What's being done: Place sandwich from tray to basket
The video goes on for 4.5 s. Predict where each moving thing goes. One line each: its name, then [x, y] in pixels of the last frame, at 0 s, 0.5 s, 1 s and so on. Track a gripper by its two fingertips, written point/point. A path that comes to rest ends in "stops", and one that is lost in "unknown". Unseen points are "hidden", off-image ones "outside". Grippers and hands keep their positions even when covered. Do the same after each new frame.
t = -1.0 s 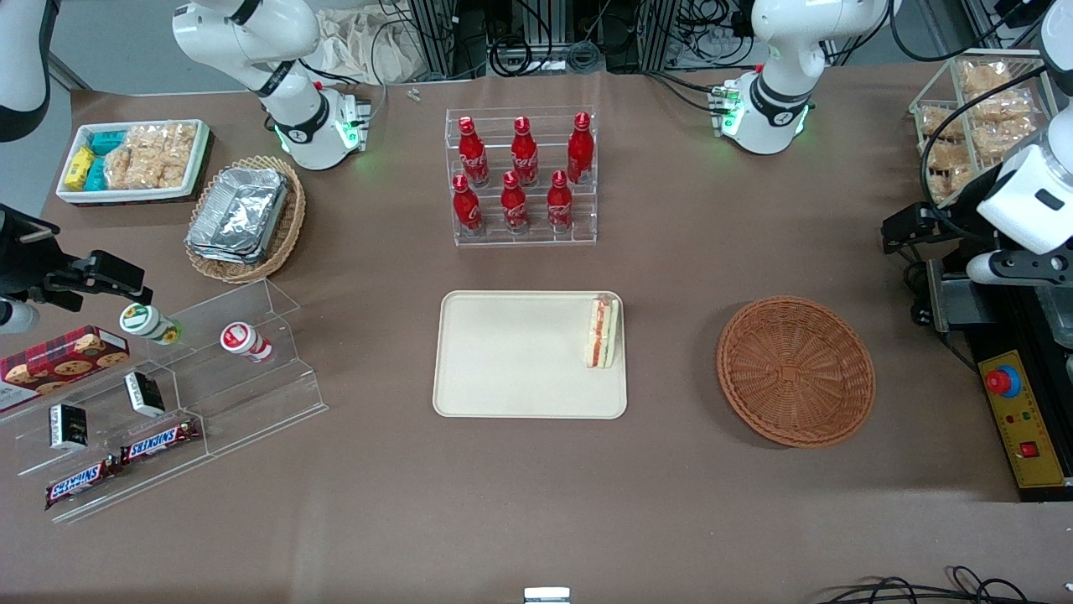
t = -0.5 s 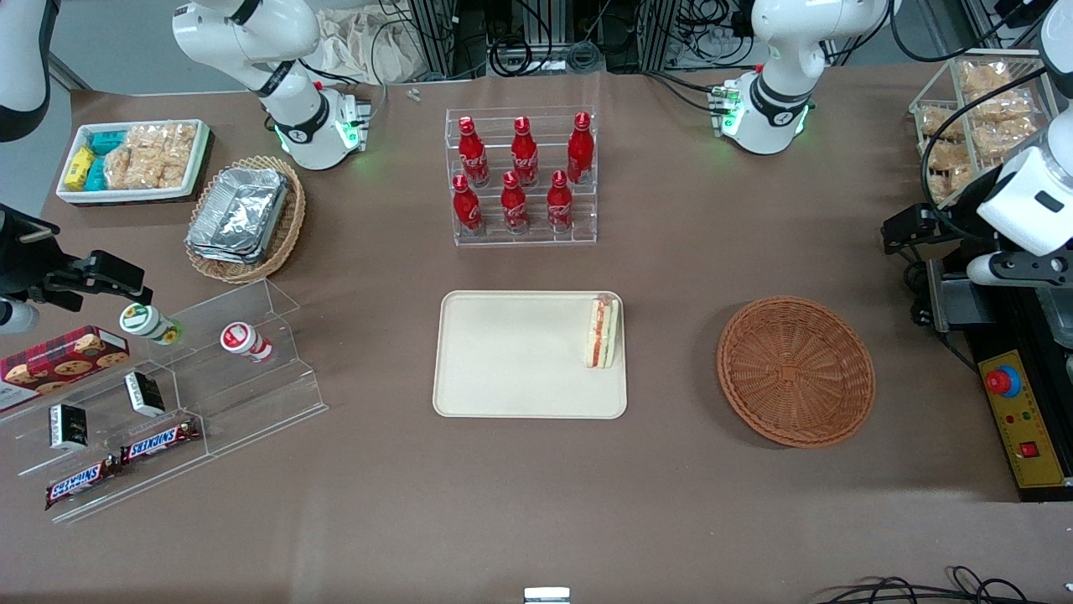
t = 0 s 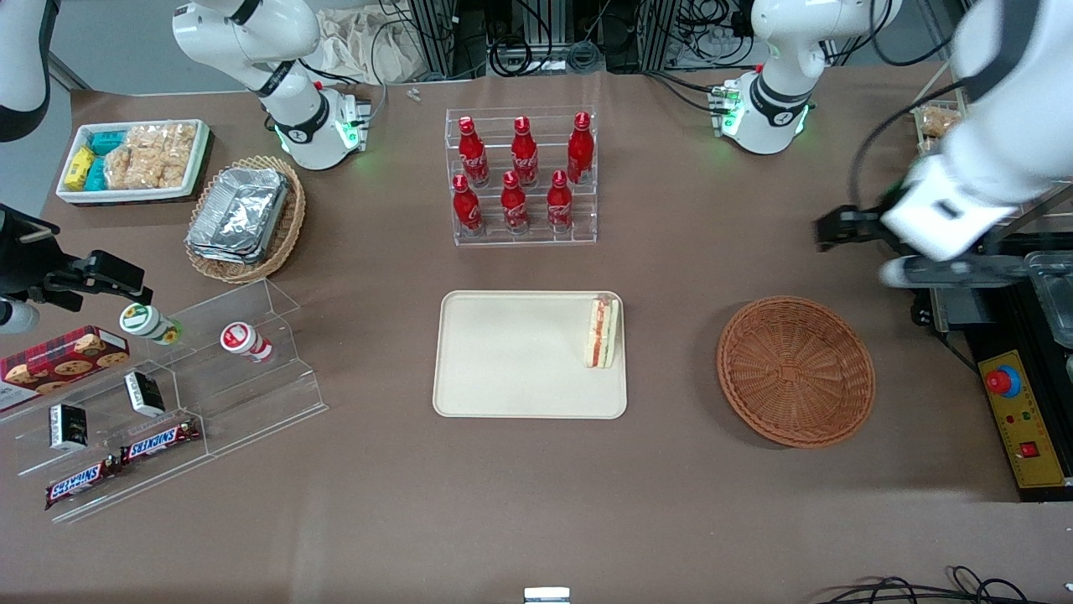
triangular sandwich: [600, 332] [600, 332] [600, 332] [613, 340] [634, 353] [690, 358] [757, 361] [800, 362] stops
right gripper: [882, 265]/[919, 268] [673, 297]/[710, 299] [612, 328]/[641, 329] [600, 348]/[626, 348] [622, 360]/[647, 360] [677, 365]/[699, 359] [743, 369]/[761, 354] [802, 366]/[817, 347] [849, 353]/[866, 336] [900, 297]/[926, 290]

